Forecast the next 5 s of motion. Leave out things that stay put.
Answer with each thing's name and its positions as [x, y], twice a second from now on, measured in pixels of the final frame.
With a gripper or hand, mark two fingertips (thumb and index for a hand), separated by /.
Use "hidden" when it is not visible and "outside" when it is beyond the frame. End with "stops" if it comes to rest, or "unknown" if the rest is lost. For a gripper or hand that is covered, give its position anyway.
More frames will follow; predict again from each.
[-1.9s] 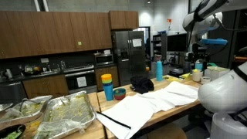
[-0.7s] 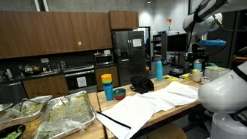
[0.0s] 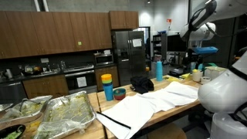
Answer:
human hand: outside outside outside outside [53, 76]/[54, 78] [90, 70]/[91, 72] [126, 64]/[126, 66] [156, 61]/[156, 63] outside outside outside
gripper: [196, 70]/[186, 71] [195, 71]/[185, 73] [193, 74]/[183, 74] [191, 76]/[181, 76] [191, 77]/[182, 77] [194, 78]/[185, 79] [196, 80]/[186, 80] [198, 83]/[188, 83] [198, 85]/[188, 85] stops

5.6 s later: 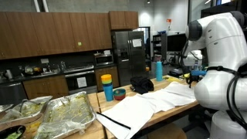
white cloth with black strap: [146, 105] [146, 105] [146, 105] [147, 104] [147, 103] [147, 103] [145, 103] [143, 104] [141, 105] [139, 107] [137, 109]
gripper: [197, 88]/[191, 88] [195, 89]/[194, 89] [194, 87]/[194, 87] [190, 81]/[190, 81] [186, 78]/[186, 78] [181, 75]/[181, 75] [176, 73]/[175, 73] [167, 73]/[167, 73] [159, 76]/[159, 76] [152, 80]/[152, 81] [148, 84]/[148, 84]

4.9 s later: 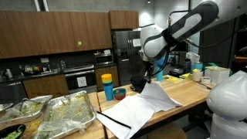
white cloth with black strap: [137, 109] [137, 110] [137, 111] [136, 112] [135, 112] [134, 112] [134, 113] stops
gripper: [149, 83]/[149, 83] [146, 86]/[146, 87] [145, 92]/[145, 93] [143, 99]/[143, 99] [132, 99]/[132, 99] [125, 99]/[125, 100] [123, 107]/[123, 108] [119, 115]/[119, 115] [118, 108]/[118, 109] [121, 100]/[118, 107] [126, 91]/[119, 101]

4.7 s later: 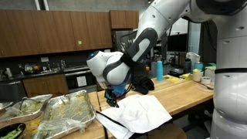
gripper: [122, 97]/[118, 106] [129, 87]/[121, 96] [132, 85]/[124, 93] [132, 85]/[125, 93] [137, 84]/[129, 91] [142, 84]/[134, 90] [142, 84]/[134, 90] [145, 84]/[135, 88] [148, 87]/[137, 90] [157, 91]/[146, 93] [163, 95]/[151, 95]

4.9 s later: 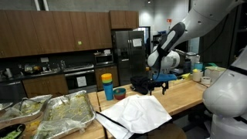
white cloth with black strap: [133, 115] [133, 115] [133, 115] [133, 115] [133, 115] [133, 115] [133, 115] [132, 114] [130, 114] [128, 115] [126, 115]
gripper: [162, 94]/[151, 95] [163, 96]/[152, 95] [164, 99]/[152, 98] [163, 101]/[152, 101] [164, 105]/[153, 105] [164, 106]/[157, 106] [158, 104]/[158, 104] [153, 98]/[153, 98] [143, 90]/[142, 90] [134, 91]/[134, 91] [126, 90]/[126, 90]

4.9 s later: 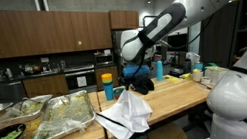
gripper: [127, 90]/[127, 90] [119, 94]/[119, 94] [117, 100]/[111, 102] [119, 95]/[106, 98] [135, 82]/[122, 85] [155, 76]/[144, 77] [154, 79]/[144, 79] [149, 84]/[140, 83] [148, 84]/[139, 84] [145, 81]/[136, 82] [143, 82]/[135, 83]

